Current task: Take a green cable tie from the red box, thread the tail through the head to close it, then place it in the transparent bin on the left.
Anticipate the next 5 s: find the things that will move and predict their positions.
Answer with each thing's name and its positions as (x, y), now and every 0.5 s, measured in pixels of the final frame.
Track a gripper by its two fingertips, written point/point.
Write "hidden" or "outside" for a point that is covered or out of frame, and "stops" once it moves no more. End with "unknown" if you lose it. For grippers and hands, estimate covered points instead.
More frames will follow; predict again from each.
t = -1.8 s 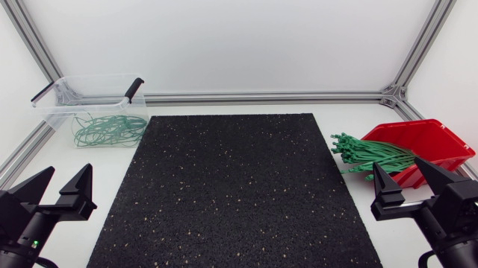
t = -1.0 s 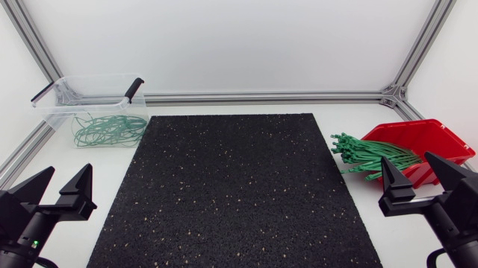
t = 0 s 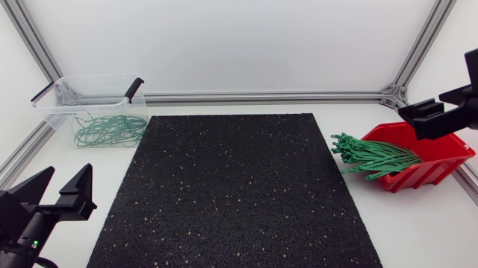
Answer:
green cable tie: (393, 169) (393, 169) (393, 169) (393, 169) (393, 169) (393, 169) (393, 169) (395, 168) (398, 167) (404, 151) (392, 152)
robot's right gripper: (394, 112)/(440, 96) (388, 155)/(408, 127) (390, 185)/(393, 156) (384, 195)/(383, 176) (381, 192)/(380, 178) (373, 190)/(373, 177) (374, 181)/(374, 169) (374, 186)/(374, 179) (378, 177)/(378, 176) (386, 150)/(386, 150) (387, 119)/(387, 119)

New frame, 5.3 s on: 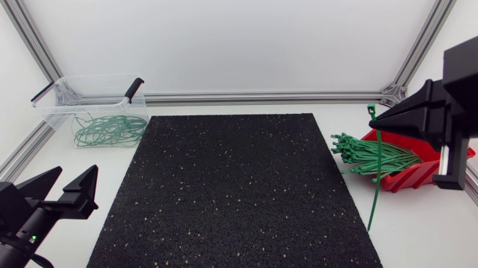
green cable tie: (377, 167) (336, 185) (305, 199) (288, 206) (273, 215) (262, 228) (253, 218) (246, 211) stops
robot's left gripper: (62, 168)/(101, 167) (79, 172)/(113, 169) (98, 174)/(127, 180) (131, 170)/(147, 178) (174, 170)/(178, 186) (209, 169)/(216, 183) (226, 153)/(238, 163) (238, 149)/(248, 154) (246, 152)/(251, 155) (250, 153)/(253, 155) (251, 155)/(253, 155)
robot's right gripper: (366, 126)/(366, 126) (310, 144)/(310, 144) (285, 153)/(285, 153) (273, 163)/(273, 163) (257, 165)/(257, 165) (249, 188)/(249, 188) (245, 177)/(245, 177) (239, 166)/(239, 166) stops

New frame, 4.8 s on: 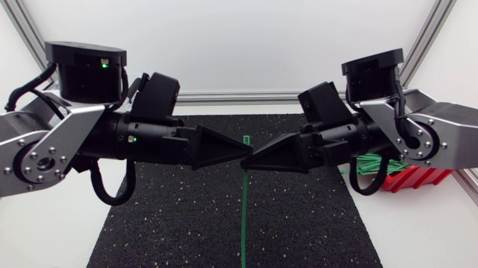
green cable tie: (243, 211) (243, 211) (240, 210) (239, 208) (238, 206) (237, 205) (237, 204) (238, 204) (238, 204) (239, 205) (234, 202)
robot's left gripper: (251, 154)/(253, 155) (252, 155)/(252, 155) (248, 151)/(248, 151) (247, 148)/(247, 148) (246, 144)/(247, 144) (246, 143)/(248, 143) (246, 141)/(248, 142) (248, 144)/(251, 145) (249, 145)/(251, 146) (250, 145)/(250, 145) (246, 141)/(246, 141)
robot's right gripper: (238, 166)/(238, 166) (238, 167)/(238, 167) (234, 169)/(234, 169) (231, 174)/(231, 174) (232, 168)/(232, 168) (235, 166)/(235, 166) stops

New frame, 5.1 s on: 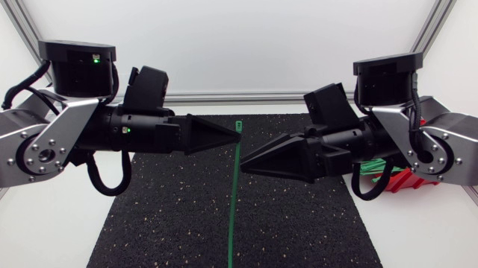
green cable tie: (233, 201) (222, 197) (210, 194) (201, 190) (201, 186) (201, 183) (201, 181) (202, 183) stops
robot's left gripper: (240, 140)/(241, 140) (219, 127)/(220, 127) (211, 123)/(211, 123) (210, 123)/(210, 123) (213, 118)/(213, 118) (214, 108)/(214, 107) (212, 108)/(212, 107) (213, 108)/(213, 107) (214, 113)/(214, 113) stops
robot's right gripper: (238, 169)/(238, 163) (261, 197)/(272, 168) (275, 214)/(285, 176) (285, 219)/(289, 182) (278, 180)/(281, 140) (261, 168)/(251, 132) (231, 183)/(212, 158) (214, 230)/(187, 217) (207, 248)/(182, 241) (194, 253)/(185, 251) (188, 246)/(183, 245)

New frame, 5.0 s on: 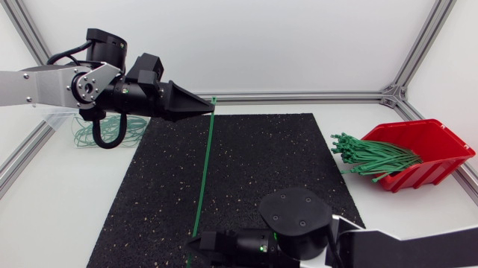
green cable tie: (203, 184) (204, 185) (204, 185) (205, 186) (207, 187) (207, 187) (205, 185) (203, 182) (200, 186) (204, 184) (215, 167)
robot's left gripper: (215, 111)/(215, 111) (215, 111)/(215, 111) (217, 112)/(217, 112) (218, 113)/(218, 113) (220, 115)/(220, 115) (219, 116)/(219, 116) (216, 114)/(216, 114) (213, 118)/(213, 118) (211, 124)/(211, 124) (216, 138)/(216, 138) (218, 129)/(218, 129)
robot's right gripper: (188, 246)/(183, 245) (194, 245)/(189, 244) (193, 243)/(190, 242) (195, 241)/(190, 239) (196, 242)/(194, 241) (189, 239)/(189, 239) (184, 219)/(184, 219) (189, 219)/(189, 219) (190, 216)/(190, 216) (188, 219)/(188, 219) (215, 165)/(215, 165)

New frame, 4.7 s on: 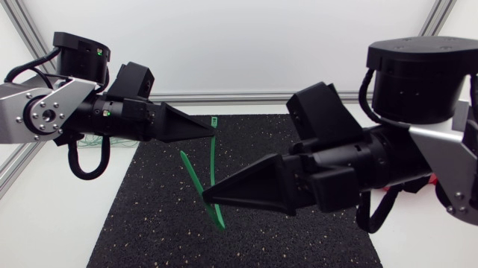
green cable tie: (207, 181) (220, 159) (224, 151) (224, 154) (228, 158) (227, 158) (228, 159) (229, 161) (240, 157) (254, 155) (267, 161)
robot's left gripper: (216, 135)/(216, 135) (219, 128)/(219, 128) (219, 121)/(220, 121) (215, 122)/(215, 122) (215, 126)/(216, 127) (216, 127)/(216, 127) (220, 131)/(220, 131) (220, 131)/(220, 131) (217, 132)/(217, 132) (229, 120)/(229, 120) (233, 113)/(233, 113)
robot's right gripper: (200, 197)/(200, 197) (217, 145)/(217, 145) (217, 139)/(217, 139) (216, 141)/(216, 141) (218, 137)/(218, 137) (218, 137)/(218, 137) (217, 136)/(217, 136) (217, 137)/(217, 137) (218, 137)/(218, 137) (249, 112)/(249, 112) (263, 115)/(263, 115)

